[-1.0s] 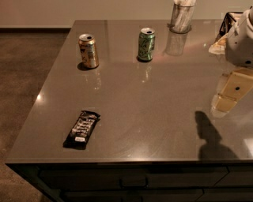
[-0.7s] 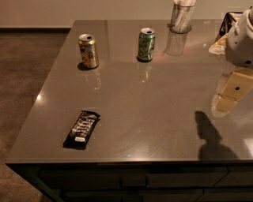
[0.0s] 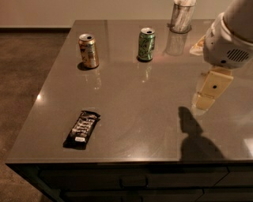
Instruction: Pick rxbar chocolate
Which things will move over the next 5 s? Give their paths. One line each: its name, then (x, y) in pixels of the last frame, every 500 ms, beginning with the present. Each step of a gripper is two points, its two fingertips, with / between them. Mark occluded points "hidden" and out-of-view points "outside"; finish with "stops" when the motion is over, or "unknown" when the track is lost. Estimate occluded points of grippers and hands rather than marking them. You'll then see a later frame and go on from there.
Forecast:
black rxbar chocolate bar: (82, 130) (82, 130) (82, 130) (82, 130) (82, 130) (82, 130) (82, 130) (82, 130) (82, 130) (84, 128) (89, 123)
robot gripper: (191, 52)/(197, 113) (167, 54)/(179, 114) (133, 58)/(157, 116) (106, 67)/(138, 117) (92, 75)/(129, 120) (84, 84)/(124, 125) (74, 94)/(118, 133) (69, 101)/(110, 137) (64, 107)/(102, 141) (75, 119)/(92, 134) (84, 117)/(92, 124)

